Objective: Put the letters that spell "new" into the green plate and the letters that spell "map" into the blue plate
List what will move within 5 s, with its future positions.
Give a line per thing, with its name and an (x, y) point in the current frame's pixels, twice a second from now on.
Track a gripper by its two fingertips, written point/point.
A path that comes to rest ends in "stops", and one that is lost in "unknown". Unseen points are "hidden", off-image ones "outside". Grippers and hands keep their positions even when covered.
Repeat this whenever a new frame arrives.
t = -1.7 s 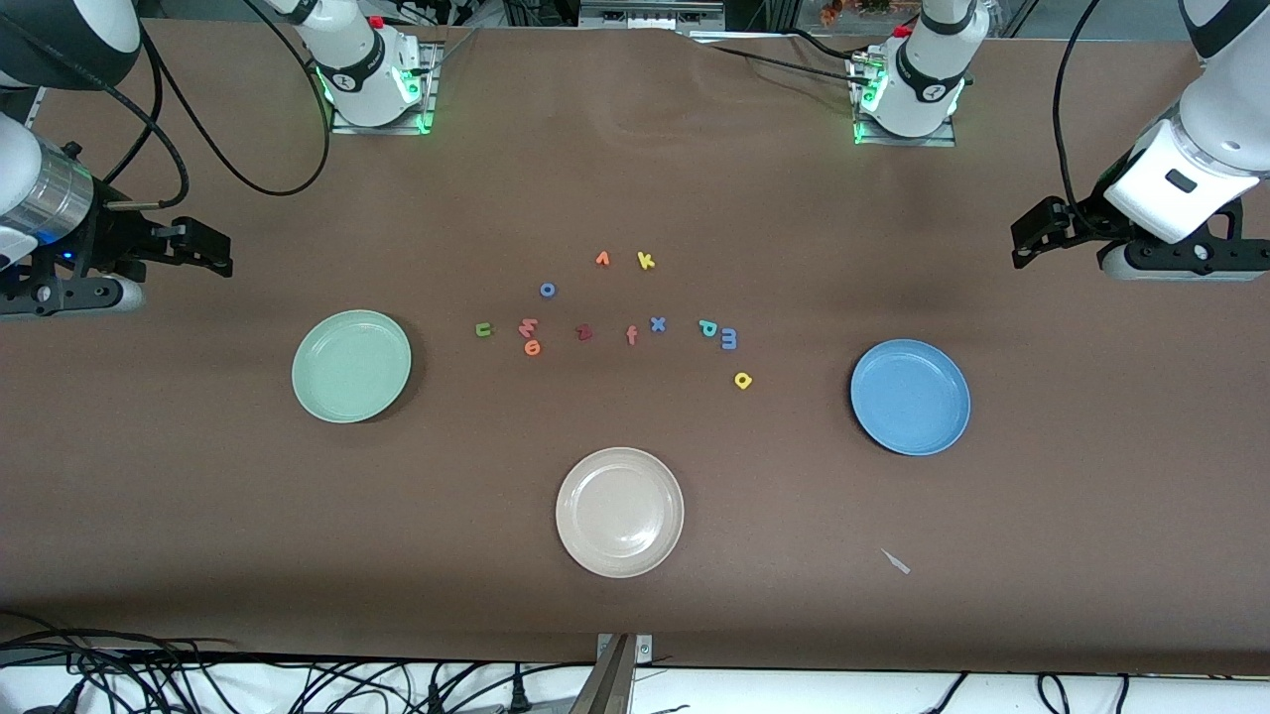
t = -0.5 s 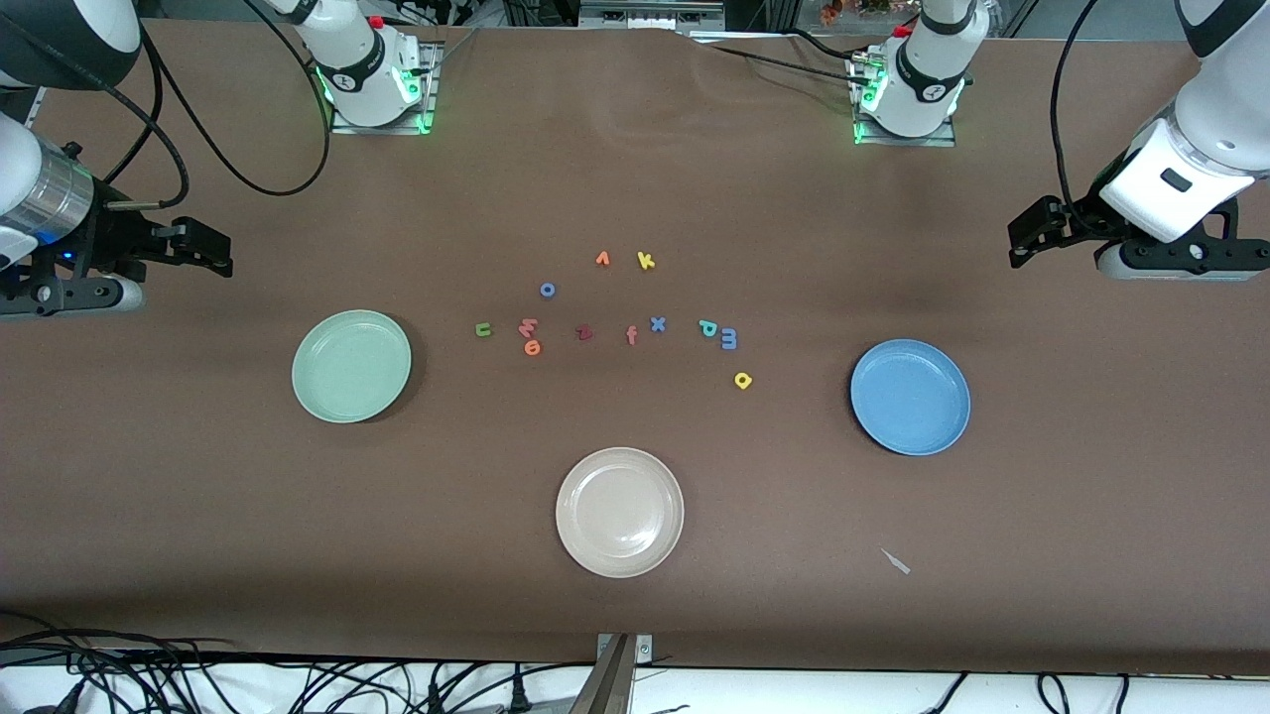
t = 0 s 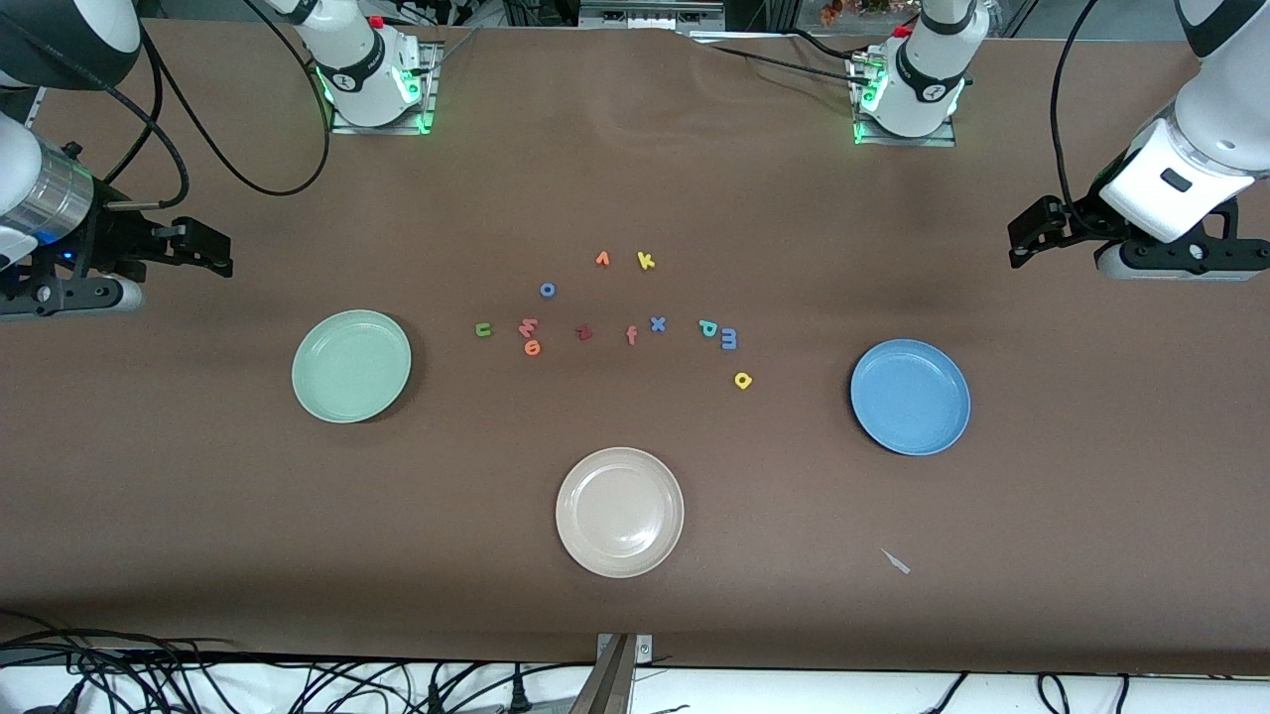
robot's left gripper: (1013, 260)/(1090, 261) (1013, 260)/(1090, 261) (1013, 260)/(1090, 261) (1013, 260)/(1090, 261) (1013, 260)/(1090, 261) (955, 278)/(1027, 283) (853, 342)/(916, 354) (764, 381)/(817, 397) (717, 380)/(768, 395) (706, 368)/(756, 377) (720, 372)/(769, 380)
robot's right gripper: (149, 275)/(227, 270) (149, 275)/(227, 270) (149, 275)/(227, 270) (149, 275)/(227, 270) (149, 276)/(227, 271) (154, 280)/(231, 274) (196, 303)/(267, 297) (230, 307)/(299, 298) (330, 314)/(390, 303) (408, 321)/(461, 313) (446, 332)/(495, 323)

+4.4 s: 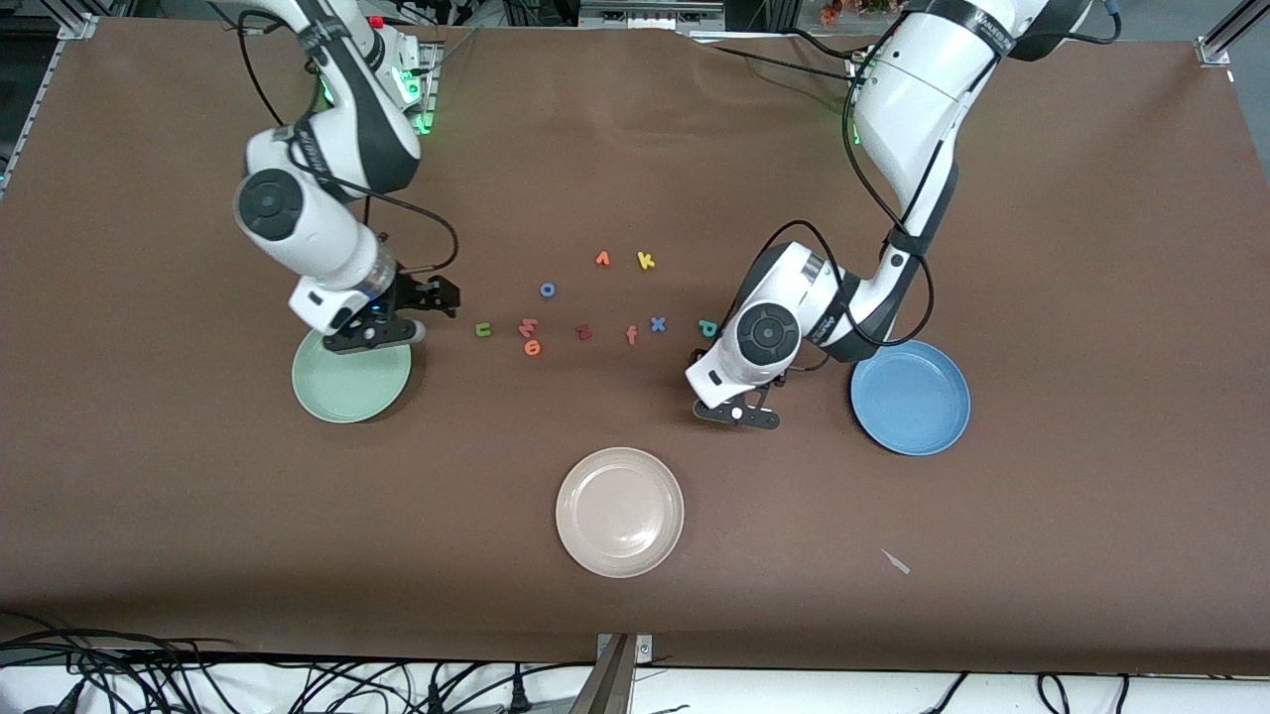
green letter n: (482, 329) hidden hidden hidden hidden hidden hidden hidden hidden hidden (357, 377)
robot's left gripper: (705, 369)/(755, 378) (718, 371)/(768, 379) (724, 375)/(763, 382) (724, 374)/(760, 380) (732, 376)/(751, 379) (734, 376)/(750, 379) (803, 386)/(822, 389) (915, 397)/(935, 404) (852, 381)/(904, 397) (755, 350)/(808, 364) (708, 340)/(746, 347)
robot's right gripper: (397, 321)/(451, 312) (440, 330)/(490, 322) (459, 336)/(506, 324) (461, 336)/(502, 325) (464, 337)/(495, 328) (469, 336)/(492, 330) (473, 336)/(487, 332) (407, 356)/(422, 350) (348, 367)/(378, 355) (422, 352)/(456, 347) (513, 349)/(546, 349)

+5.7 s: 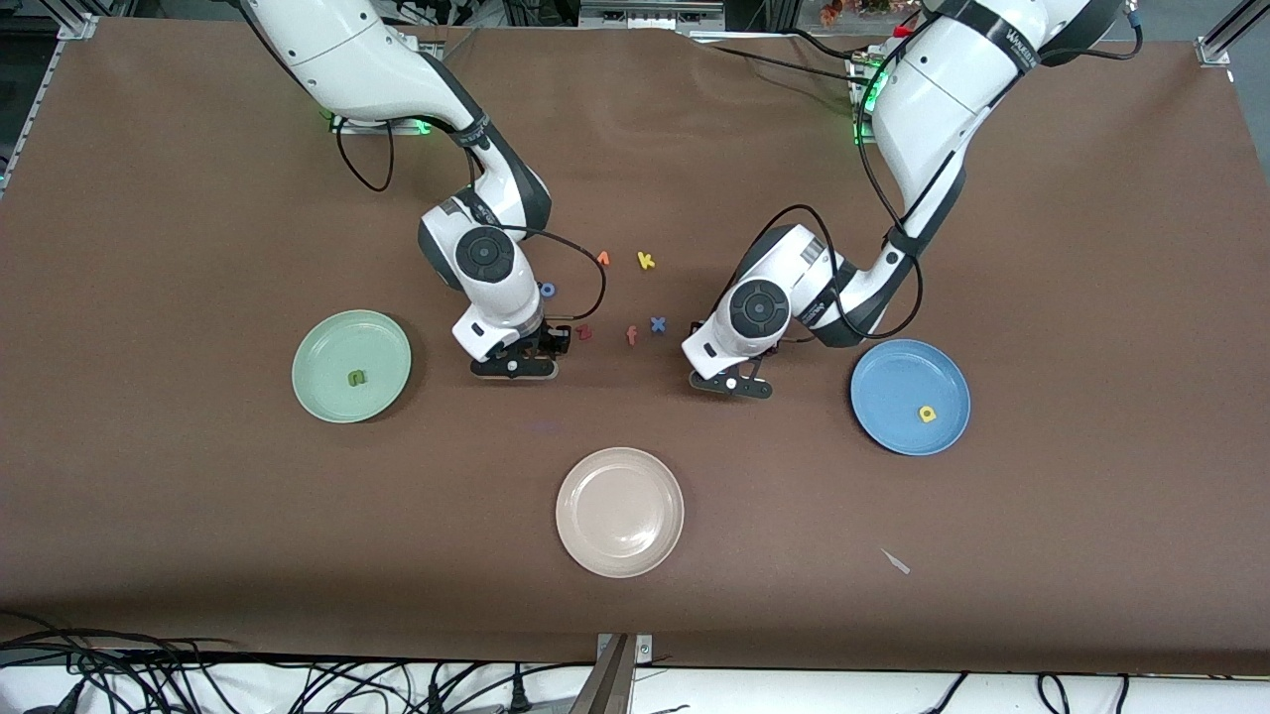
robot's left gripper: (706, 342)/(742, 347) (711, 337)/(741, 342) (719, 336)/(737, 339) (761, 341)/(780, 344) (877, 371)/(897, 375) (838, 362)/(883, 376) (719, 324)/(773, 331) (680, 312)/(716, 313) (688, 319)/(723, 321) stops
robot's right gripper: (520, 354)/(552, 354) (523, 354)/(547, 355) (525, 355)/(540, 355) (440, 370)/(456, 367) (342, 359)/(363, 354) (378, 347)/(408, 343) (482, 327)/(510, 332) (515, 320)/(541, 328) (517, 323)/(542, 330) (522, 326)/(537, 330) (503, 332)/(517, 334)

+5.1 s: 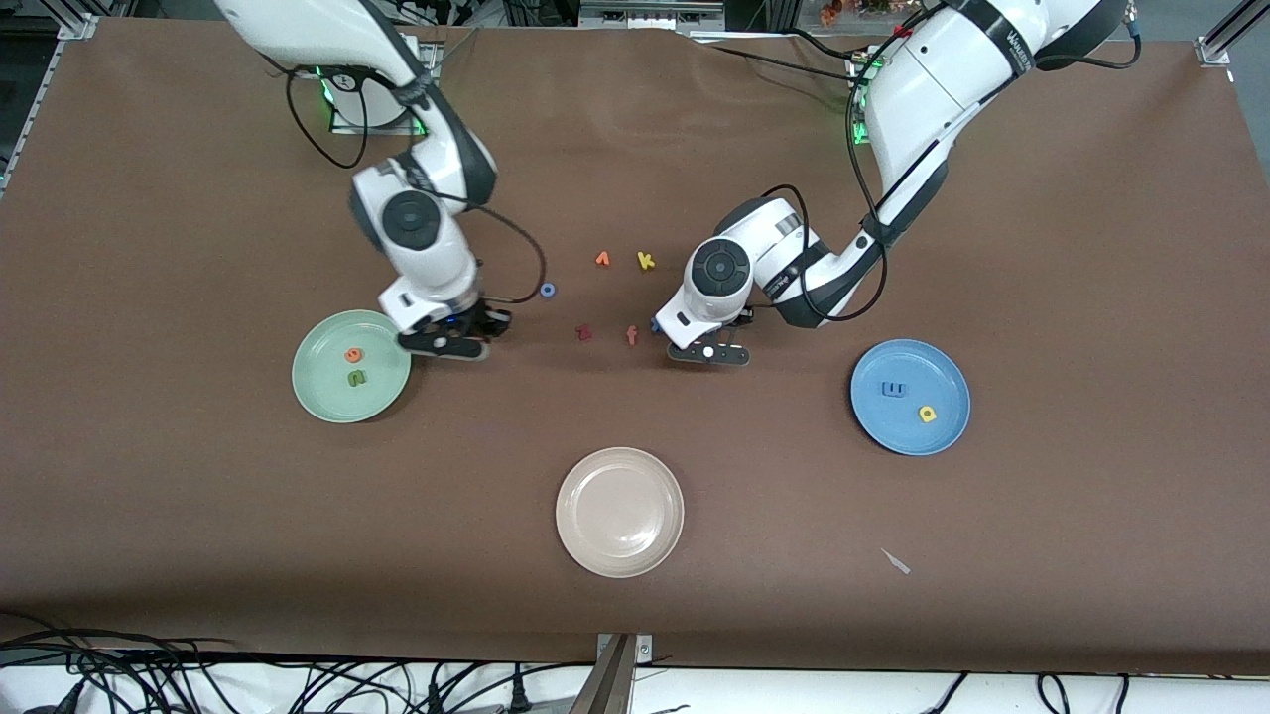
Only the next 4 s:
robot's left gripper: (696, 319)/(714, 321) (733, 334)/(753, 336) (881, 367)/(902, 375) (889, 363)/(932, 382) (908, 355)/(969, 379) (990, 334)/(1068, 348) (1063, 292)/(1144, 295) (1050, 282)/(1128, 285) (1047, 276)/(1124, 279)
robot's right gripper: (474, 336)/(488, 338) (344, 336)/(363, 335) (323, 319)/(374, 318) (263, 289)/(331, 286) (185, 272)/(258, 264) (181, 262)/(254, 253) (176, 274)/(250, 265) (162, 280)/(238, 272) (157, 280)/(233, 272)

